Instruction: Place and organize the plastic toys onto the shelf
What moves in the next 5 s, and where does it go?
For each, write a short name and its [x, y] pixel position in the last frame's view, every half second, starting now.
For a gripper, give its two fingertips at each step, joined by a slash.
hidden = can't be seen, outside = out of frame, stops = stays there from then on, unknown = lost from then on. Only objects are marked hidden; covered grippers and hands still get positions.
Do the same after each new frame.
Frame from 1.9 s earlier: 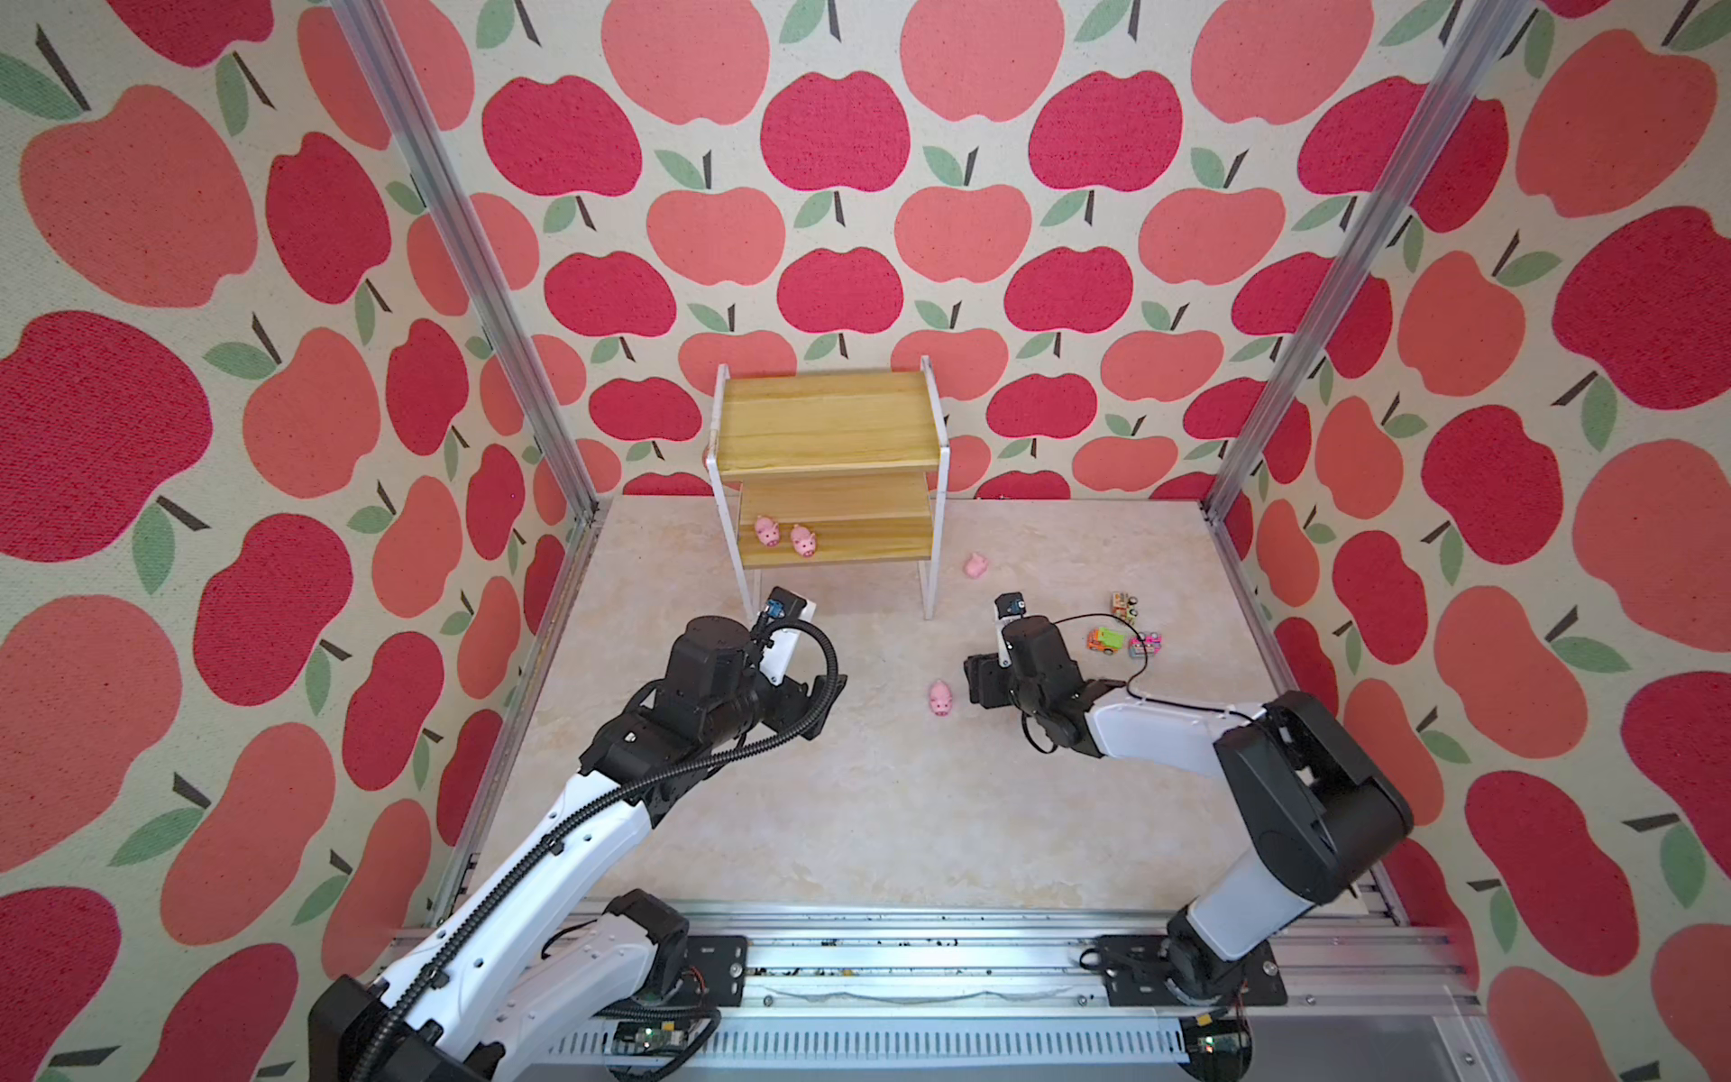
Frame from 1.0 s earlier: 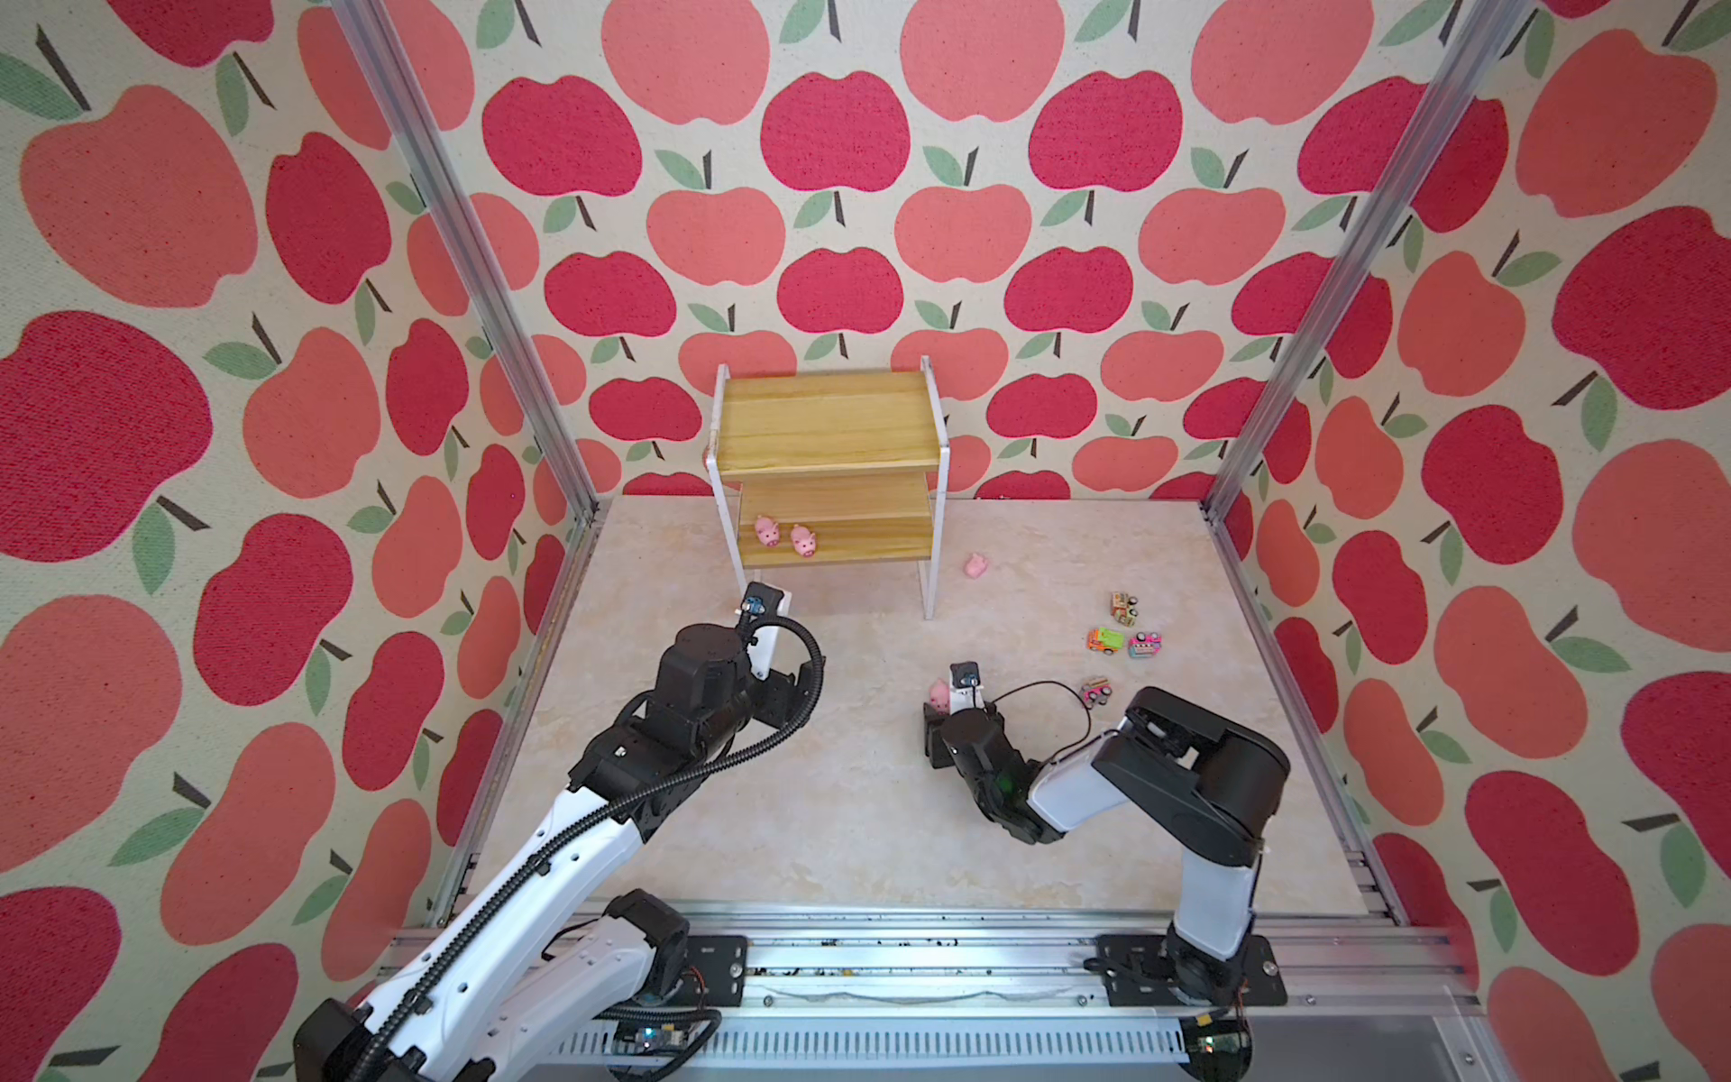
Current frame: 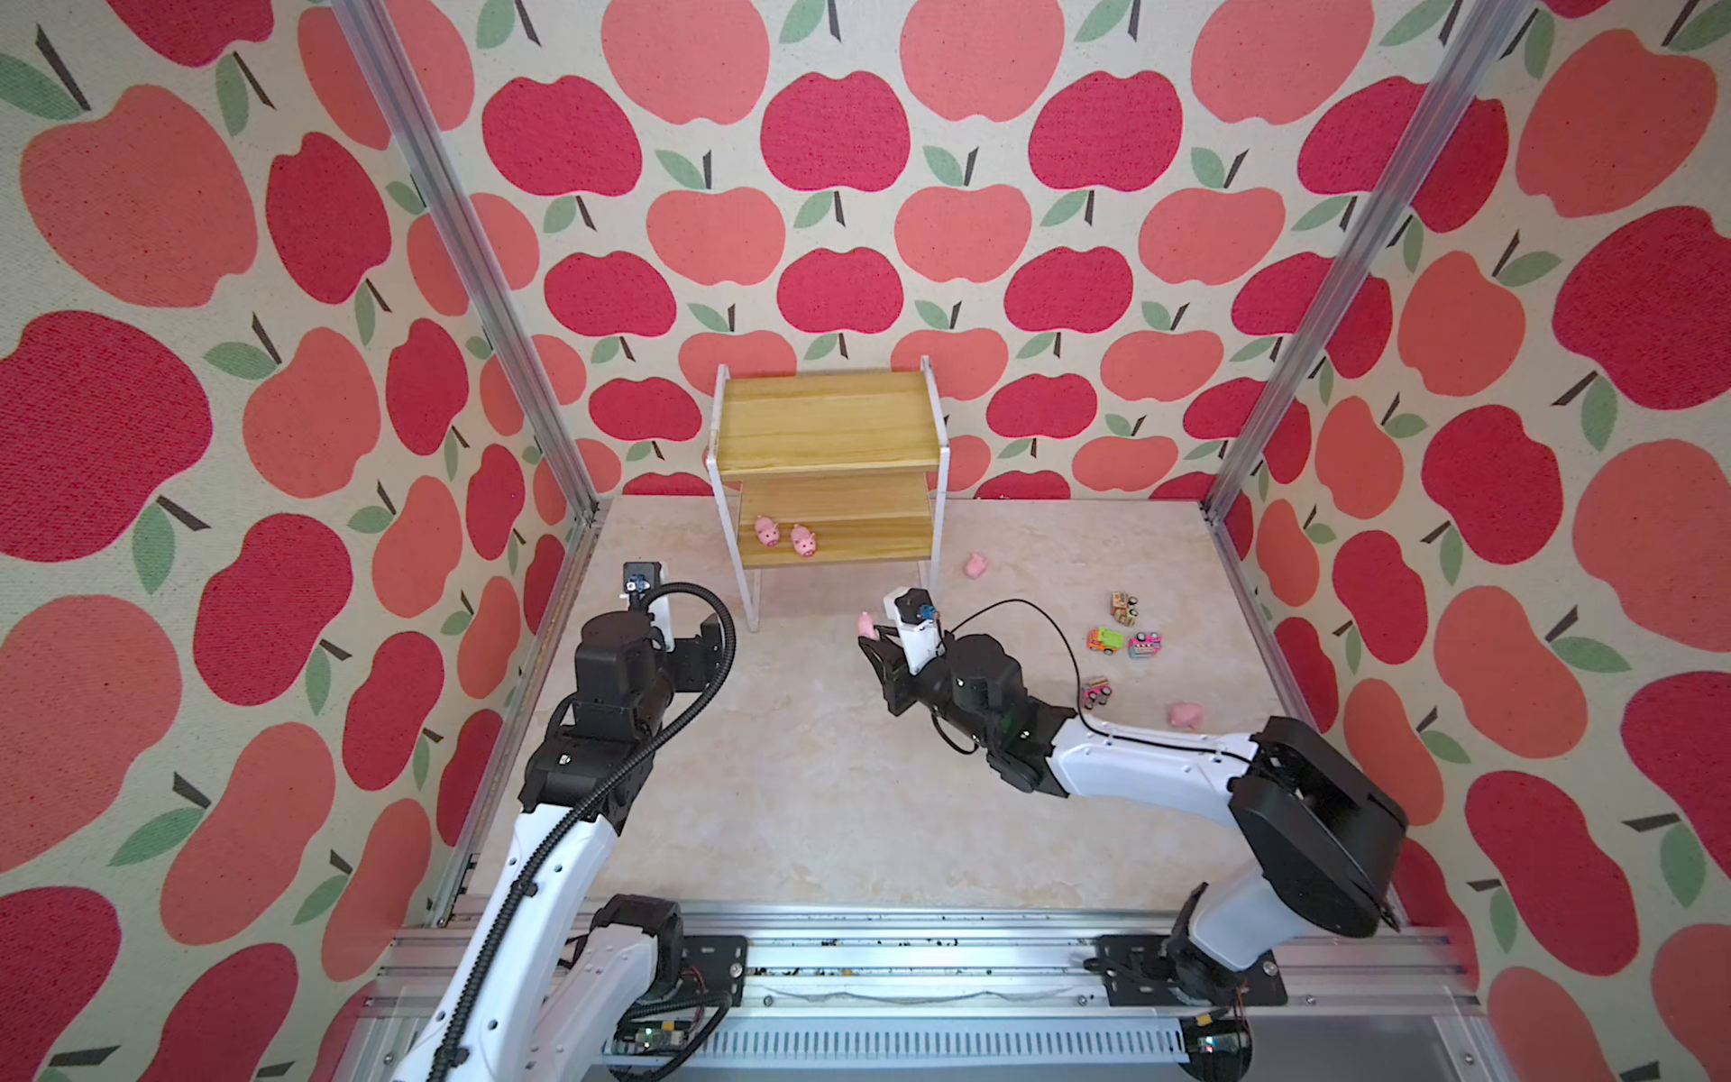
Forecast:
pink toy pig: [865, 625] [822, 555] [824, 539] hidden [825, 525] [825, 525] [825, 525] [825, 525] hidden hidden hidden
robot's right gripper: [860, 641]/[873, 632] [817, 567]/[832, 560] [821, 543]/[837, 537] [814, 531]/[834, 524] [815, 538]/[851, 526] [839, 558]/[870, 545] [822, 571]/[824, 570] [805, 562]/[807, 561] [804, 559]/[805, 558] [794, 545]/[795, 544] [782, 538]/[783, 538]

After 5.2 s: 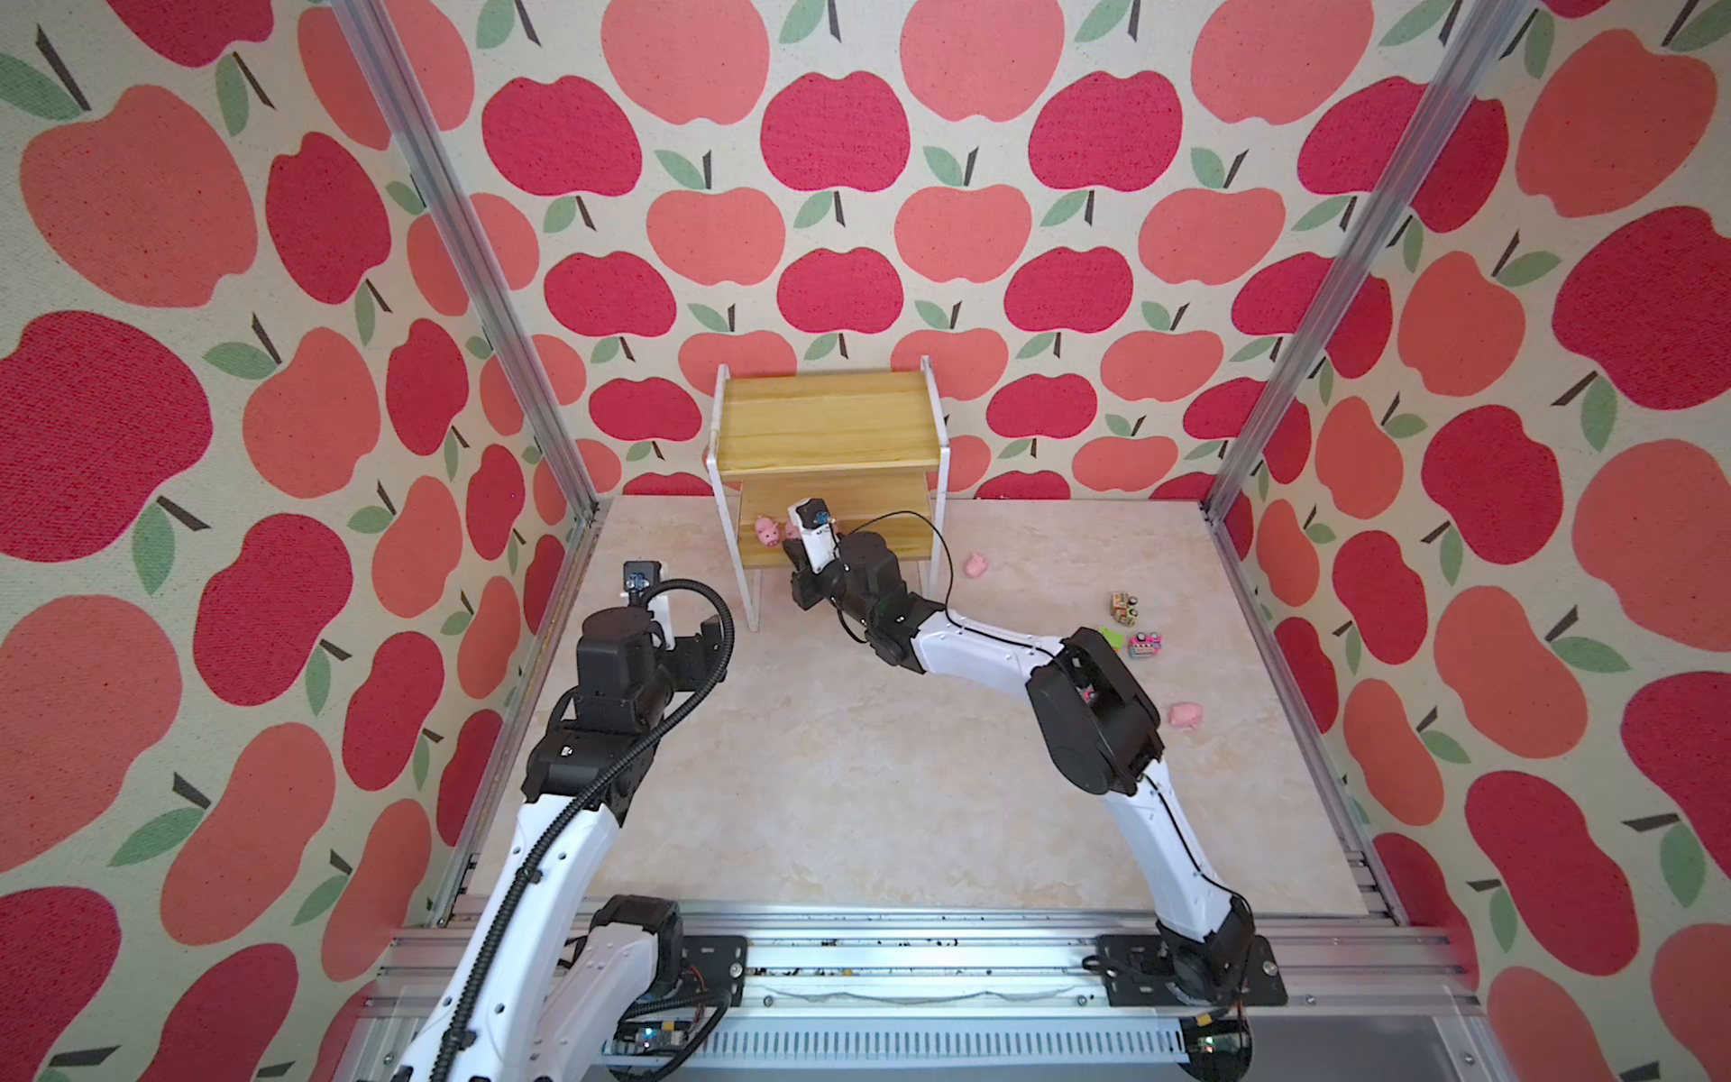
pink toy pig: [974, 565] [974, 565] [974, 565] [974, 565] hidden hidden hidden hidden hidden [876, 766] [876, 766]
robot's left gripper: [645, 622]/[717, 621] [671, 622]/[741, 626] [760, 642]/[825, 666] [761, 641]/[825, 666] [761, 641]/[826, 666] [761, 642]/[825, 667] [753, 639]/[818, 663] [742, 637]/[808, 648] [725, 662]/[789, 659] [759, 703]/[824, 708] [784, 727]/[847, 742]
robot's right gripper: [783, 544]/[784, 543] [856, 648]/[863, 643] [993, 604]/[1037, 609] [971, 550]/[1009, 566] [963, 548]/[996, 565] [975, 566]/[984, 569] [977, 667]/[988, 667] [860, 764]/[874, 750] [857, 787]/[879, 754] [885, 790]/[909, 757] [893, 748]/[921, 723]

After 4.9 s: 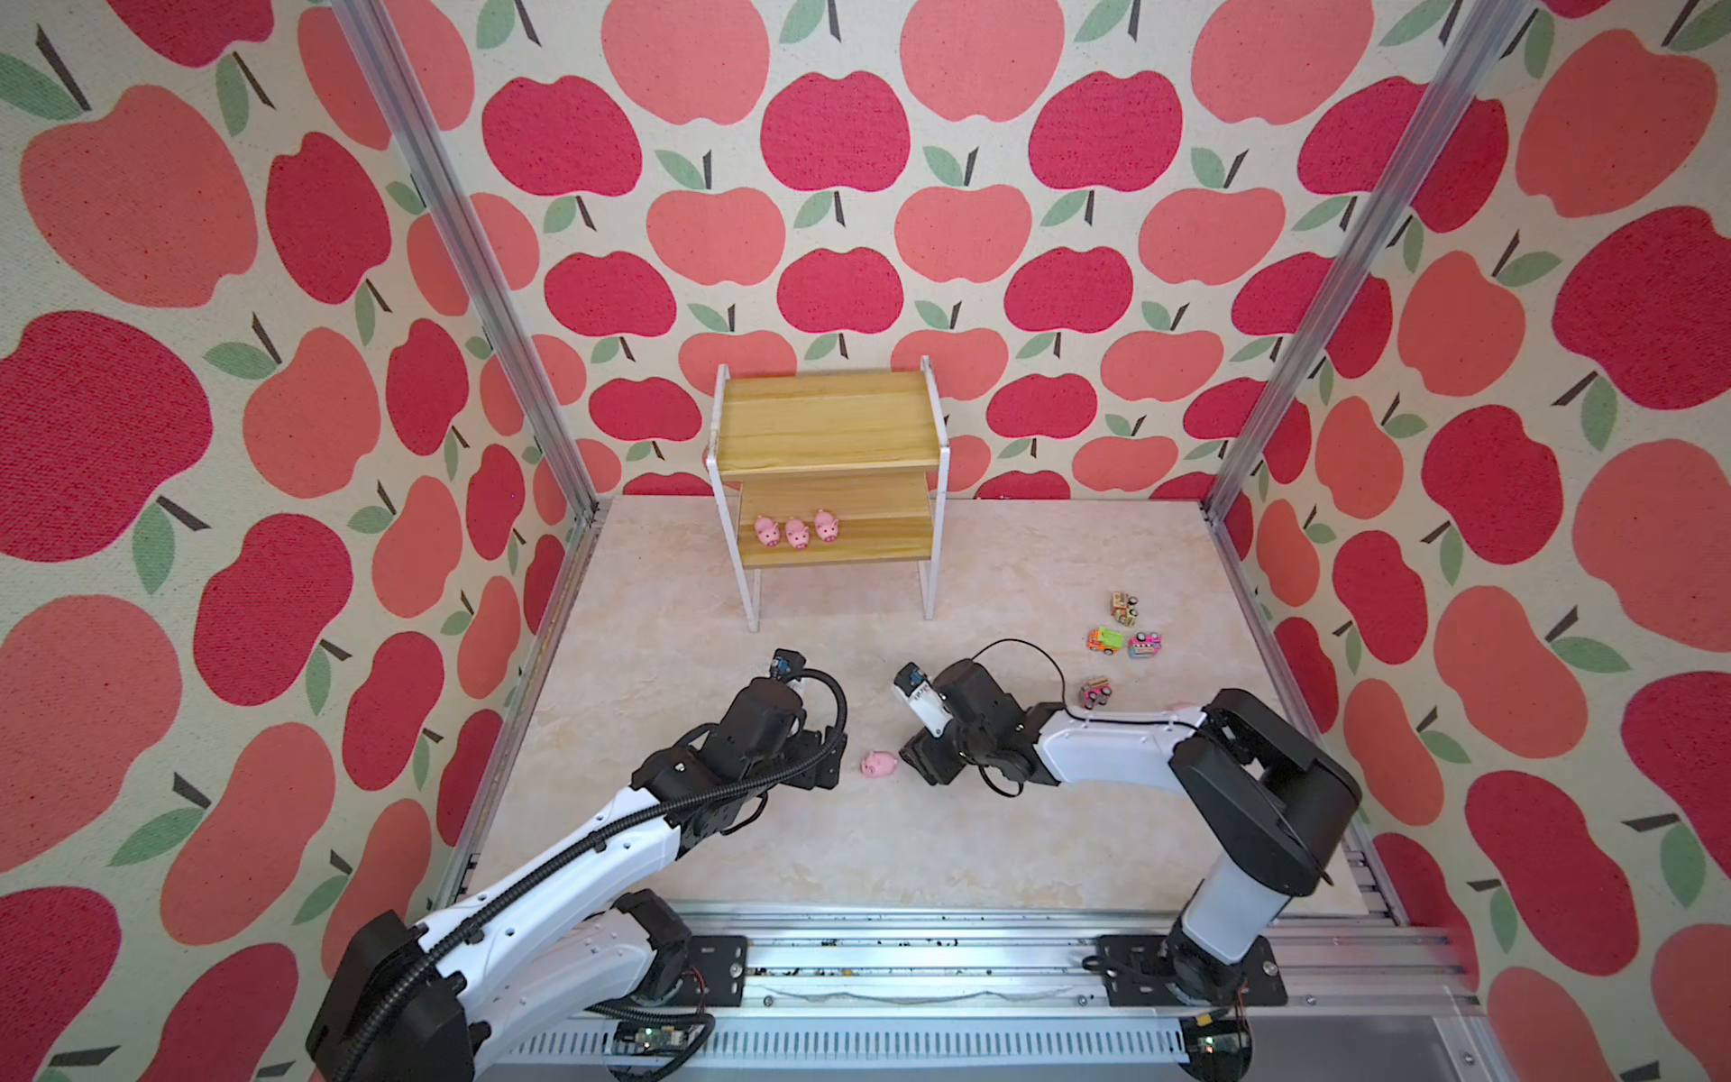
pink toy pig: [876, 766] [876, 766] [876, 766] [874, 763] [869, 758] [866, 754] [865, 752] hidden hidden [884, 741] [895, 695]
robot's left gripper: [781, 726]/[844, 740] [785, 736]/[848, 751] [793, 736]/[856, 755] [793, 736]/[854, 755] [771, 732]/[835, 743] [781, 754]/[844, 768] [824, 748]/[877, 772] [846, 750]/[892, 774] [856, 750]/[888, 764] [872, 746]/[890, 755] [882, 665]/[900, 670]
robot's right gripper: [901, 756]/[928, 729] [851, 710]/[883, 693] [903, 727]/[940, 708] [922, 787]/[958, 762] [892, 771]/[928, 748] [884, 745]/[920, 726] [915, 726]/[951, 710] [936, 718]/[973, 700] [946, 718]/[984, 701] [953, 708]/[992, 690] [969, 696]/[1010, 677]

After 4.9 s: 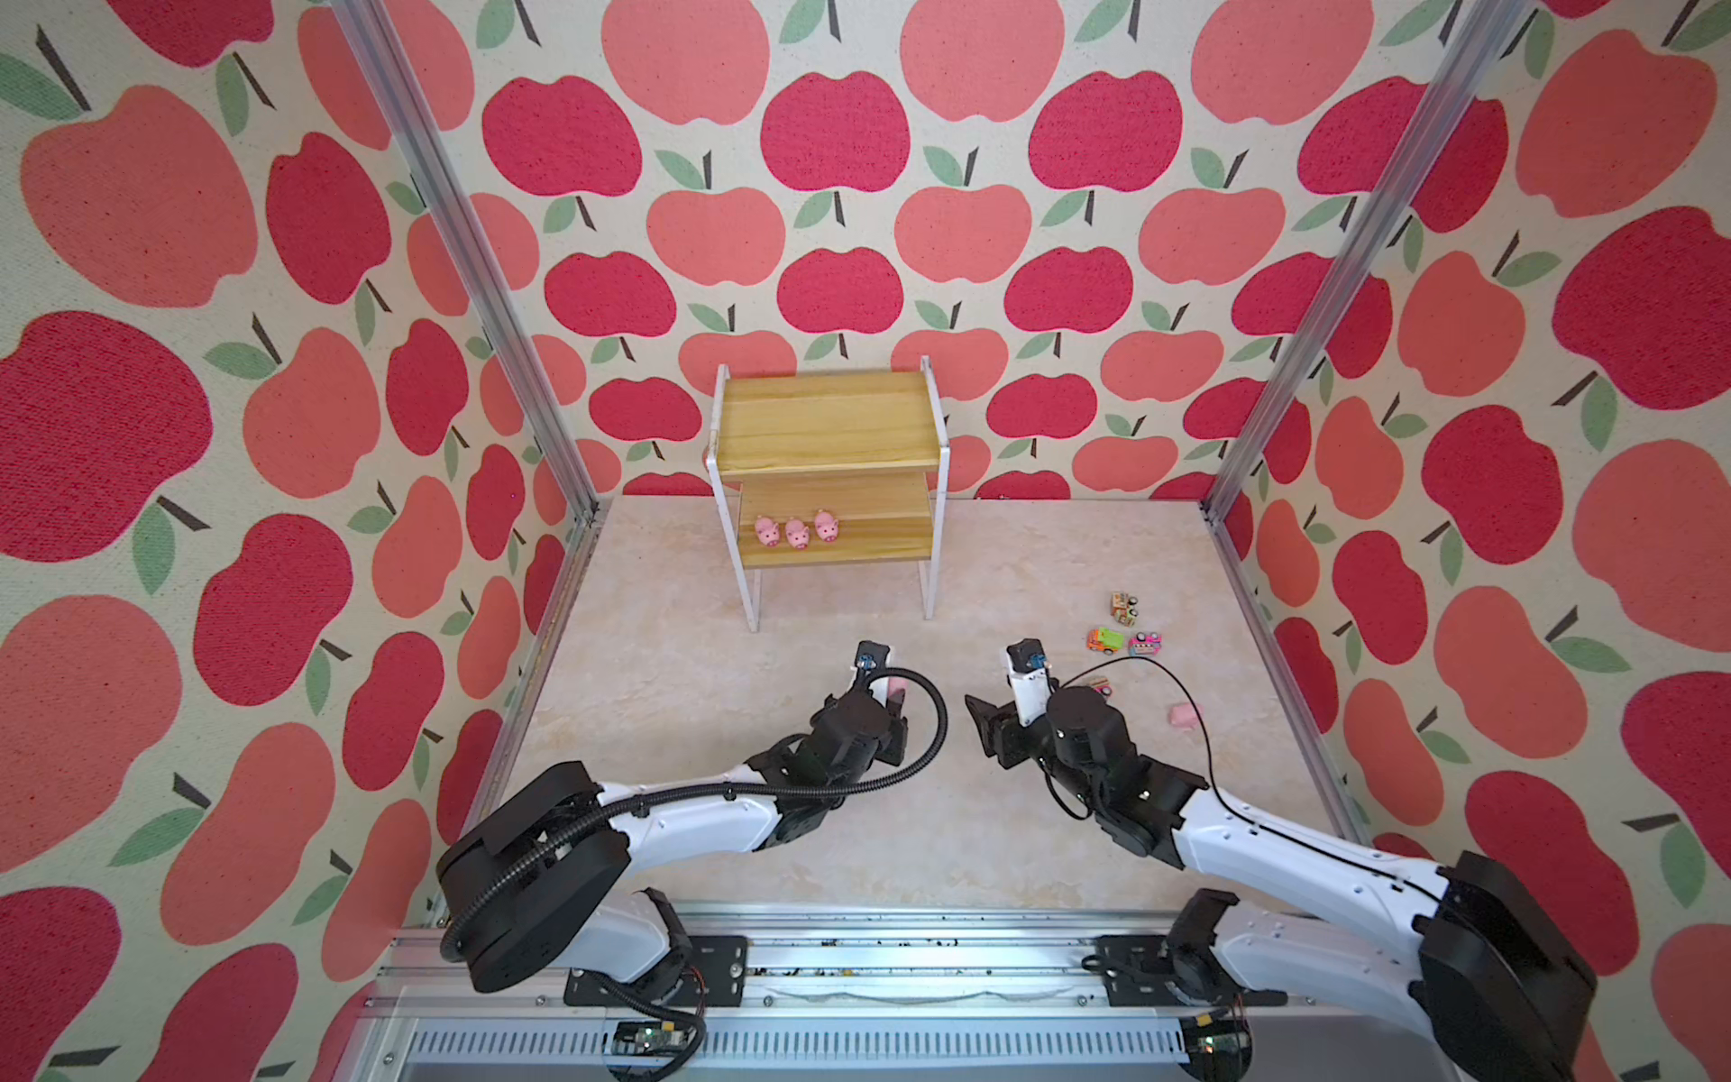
pink toy pig: [895, 695] hidden hidden hidden hidden hidden hidden hidden [868, 530] stops
robot's left gripper: [884, 687]/[902, 693] [855, 601]/[874, 602] [859, 560]/[878, 561] [856, 534]/[875, 535] [865, 530]/[883, 532] [860, 528]/[878, 528] [850, 526]/[884, 526] [845, 544]/[898, 546] [793, 581]/[866, 592] [830, 646]/[887, 674] [858, 666]/[906, 698]
robot's right gripper: [967, 699]/[1007, 680] [972, 697]/[1013, 676] [974, 706]/[1013, 682] [973, 708]/[1011, 683] [972, 709]/[1010, 683] [970, 710]/[1008, 684] [968, 713]/[1005, 687] [966, 713]/[1005, 687] [998, 682]/[1051, 666] [1099, 679]/[1166, 705] [1171, 709]/[1216, 763]

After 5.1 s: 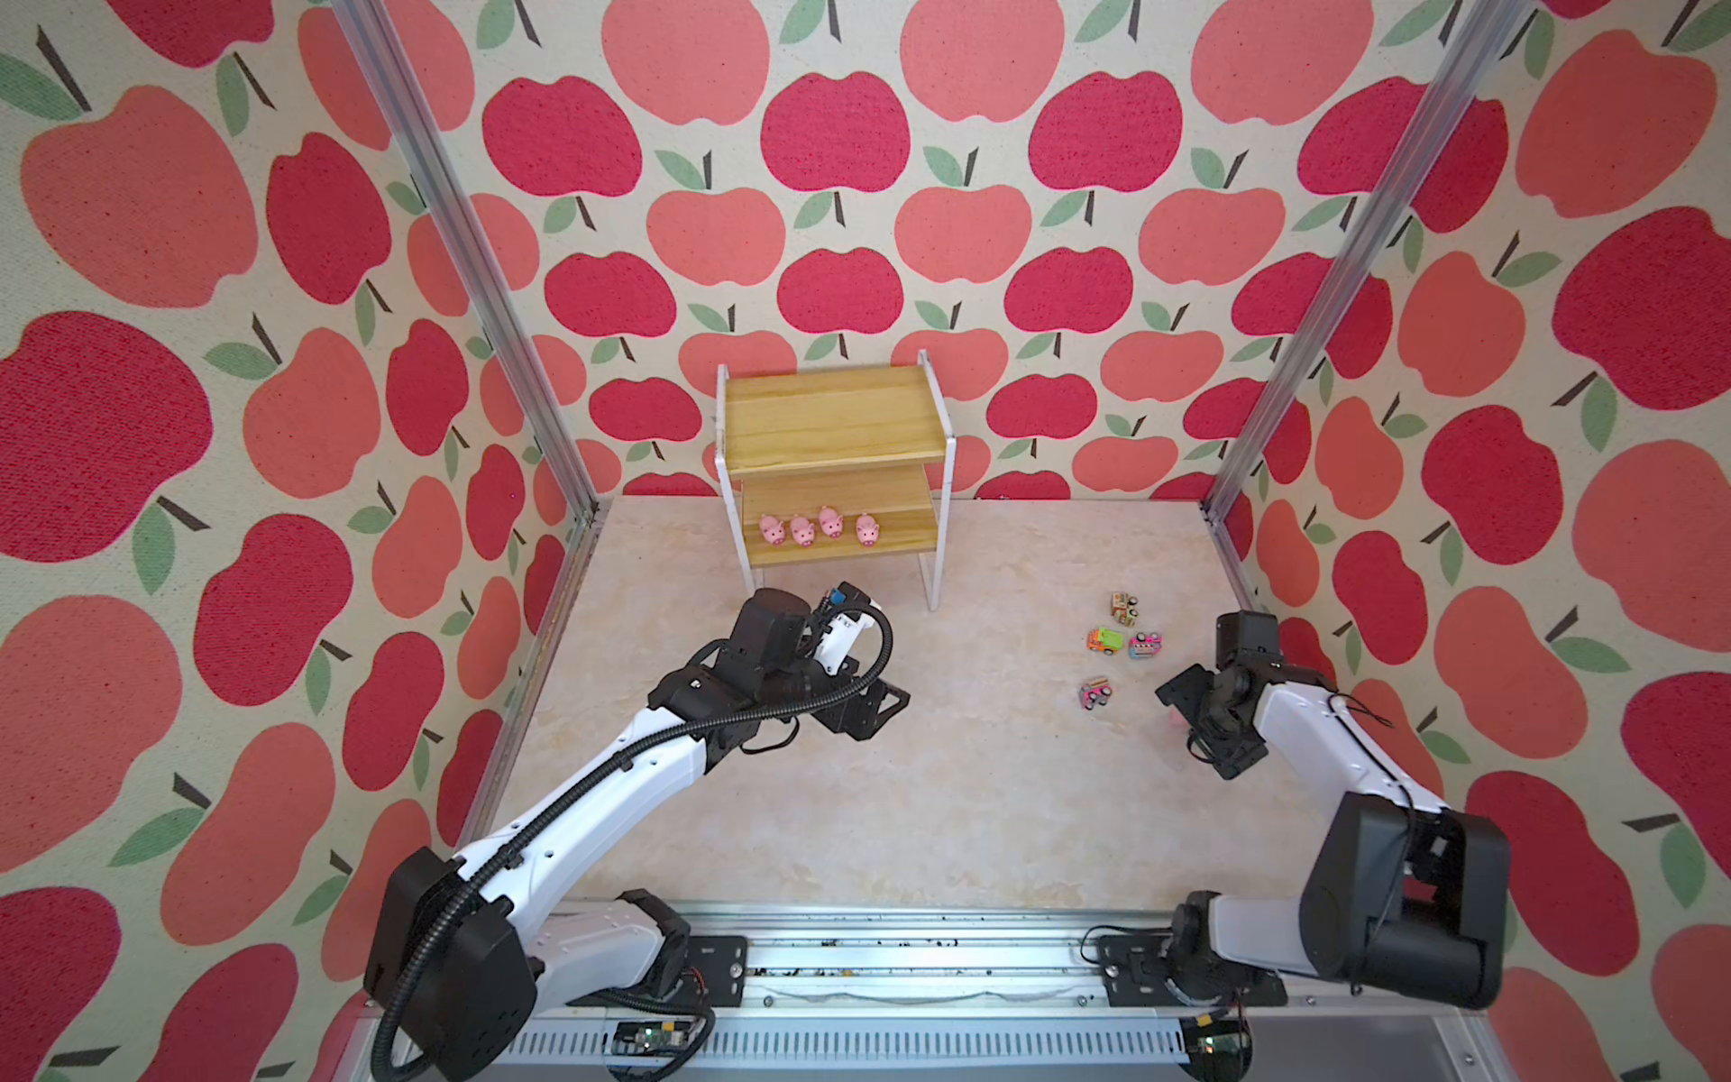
pink toy pig: hidden [1185, 714] hidden hidden hidden hidden [914, 733] stops
robot's left gripper: [859, 667]/[907, 699] [858, 665]/[903, 696] [846, 656]/[892, 683] [789, 619]/[839, 638] [687, 639]/[744, 627] [684, 664]/[740, 648] [764, 681]/[829, 696] [790, 663]/[854, 687] [827, 683]/[885, 715] [841, 708]/[894, 746] [869, 724]/[915, 765]
robot's right gripper: [1172, 704]/[1214, 757] [1173, 691]/[1196, 730] [1167, 693]/[1175, 702] [980, 686]/[996, 682] [910, 748]/[930, 726] [885, 747]/[913, 721] [920, 765]/[968, 742] [927, 758]/[974, 738] [929, 742]/[976, 726] [937, 713]/[986, 703] [949, 701]/[995, 682]

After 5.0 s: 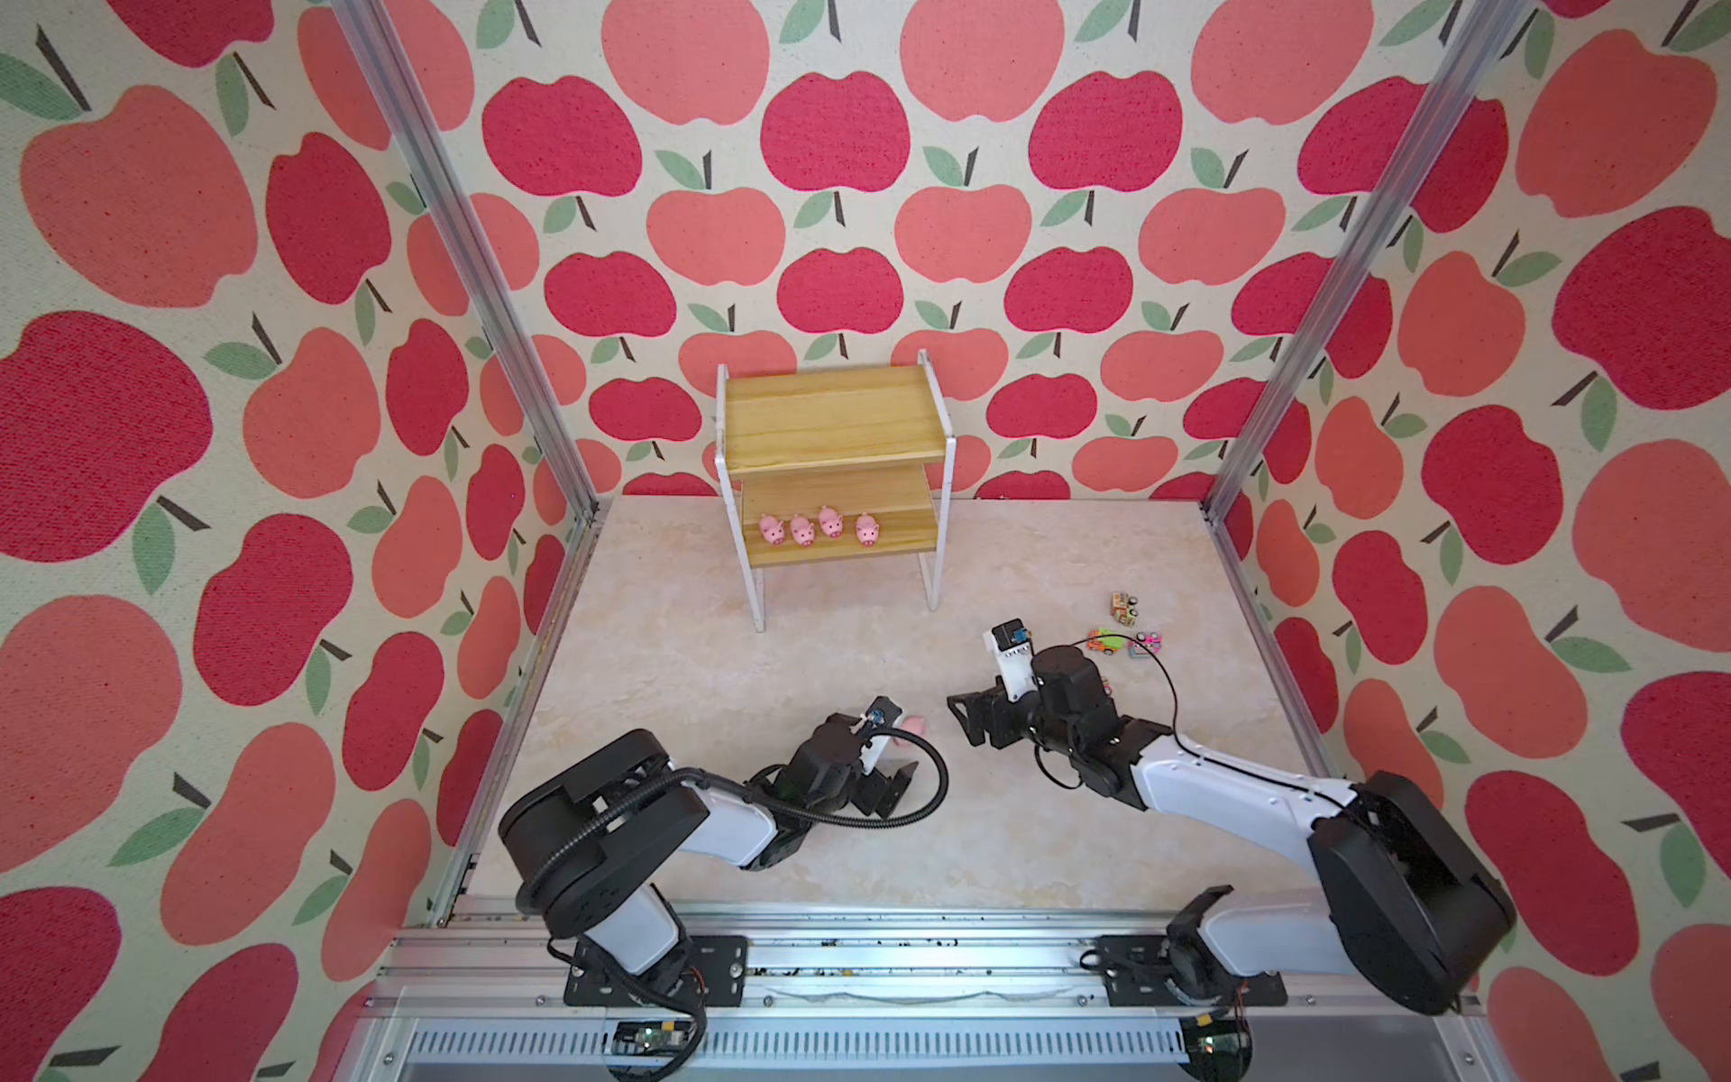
pink toy pig: [909, 730] [909, 730] [909, 734] hidden hidden [906, 757] [905, 762] [903, 766] hidden hidden [906, 552]
robot's left gripper: [869, 724]/[915, 765] [879, 717]/[915, 748] [894, 717]/[922, 743] [908, 724]/[925, 740] [909, 733]/[926, 750] [907, 737]/[925, 754] [902, 743]/[923, 764] [903, 748]/[919, 764] [900, 733]/[912, 743] [897, 646]/[911, 653] [890, 570]/[906, 573]

